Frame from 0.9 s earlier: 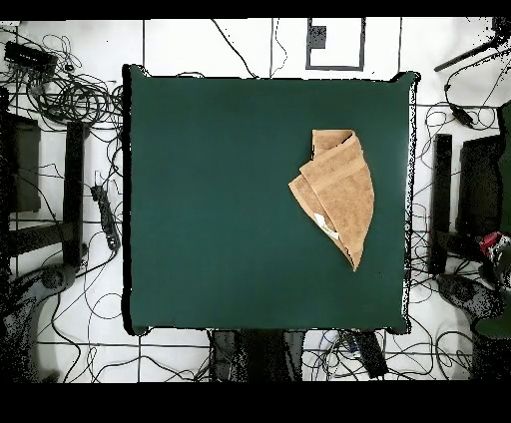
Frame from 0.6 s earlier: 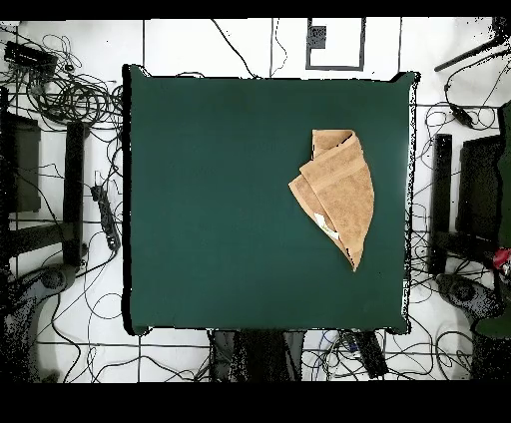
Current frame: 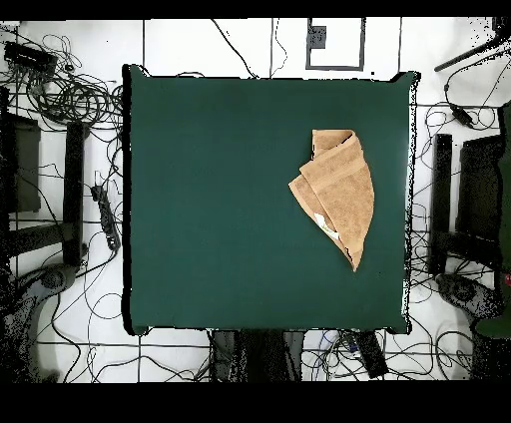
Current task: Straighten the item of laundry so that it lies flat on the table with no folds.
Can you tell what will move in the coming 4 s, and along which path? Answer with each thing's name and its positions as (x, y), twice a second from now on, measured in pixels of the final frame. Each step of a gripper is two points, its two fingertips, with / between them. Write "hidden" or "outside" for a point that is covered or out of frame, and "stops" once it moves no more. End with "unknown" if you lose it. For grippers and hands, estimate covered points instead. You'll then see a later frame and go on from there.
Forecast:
gripper: (505, 270)/outside (502, 249)/outside (489, 226)/(504, 233) (469, 199)/(485, 206) (458, 182)/(474, 190) (472, 179)/(487, 187) (452, 182)/(466, 190) (430, 184)/(442, 191) (416, 177)/(428, 184)

